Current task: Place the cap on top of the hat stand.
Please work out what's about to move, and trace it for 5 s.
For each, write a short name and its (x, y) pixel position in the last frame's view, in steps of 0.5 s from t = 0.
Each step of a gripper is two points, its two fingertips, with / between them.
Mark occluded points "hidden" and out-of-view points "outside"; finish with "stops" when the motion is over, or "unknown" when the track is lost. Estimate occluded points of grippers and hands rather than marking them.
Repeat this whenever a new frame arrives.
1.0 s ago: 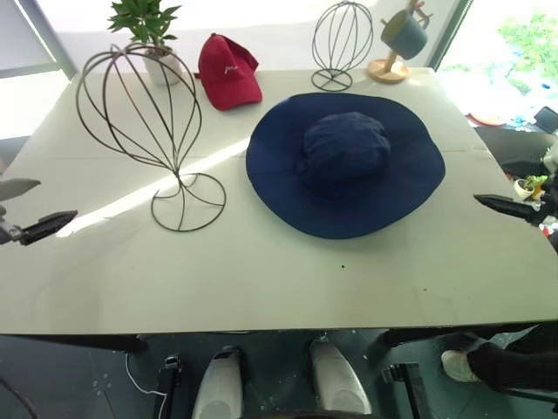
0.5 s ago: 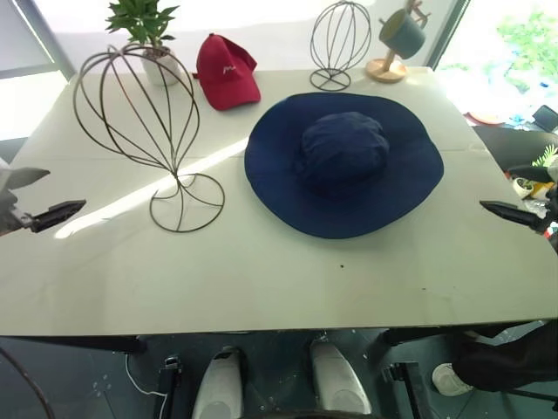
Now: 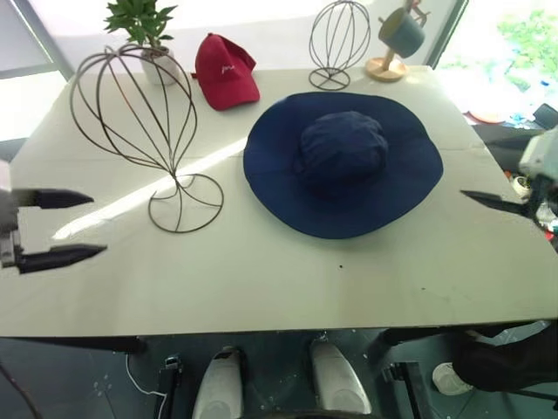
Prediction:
navy wide-brimmed hat: (344, 162) (344, 162) (342, 162) (339, 154) (335, 134) (331, 58) (286, 31) (185, 5) (109, 85) (113, 147) (106, 148)
left gripper: (94, 200)/(108, 248) (172, 209)/(171, 265) (186, 199)/(186, 254) (184, 186)/(189, 240) (169, 163)/(181, 215) (126, 139)/(149, 185) (41, 150)/(77, 184) (2, 154)/(42, 186) outside outside outside
right gripper: (498, 165)/(460, 191) (403, 193)/(404, 237) (378, 194)/(376, 226) (366, 183)/(365, 204) (363, 160)/(362, 167) (364, 35)/(362, 39) (301, 0)/(300, 0) (218, 0)/(218, 0) (174, 74)/(175, 79) (185, 144)/(185, 148) (192, 157)/(192, 161)

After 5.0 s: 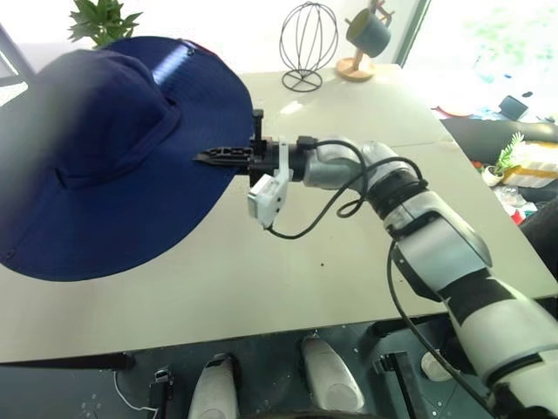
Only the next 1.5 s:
right gripper: (192, 157)/(192, 161) (190, 142)/(191, 147) (189, 132)/(195, 175) (260, 143)/(265, 190)

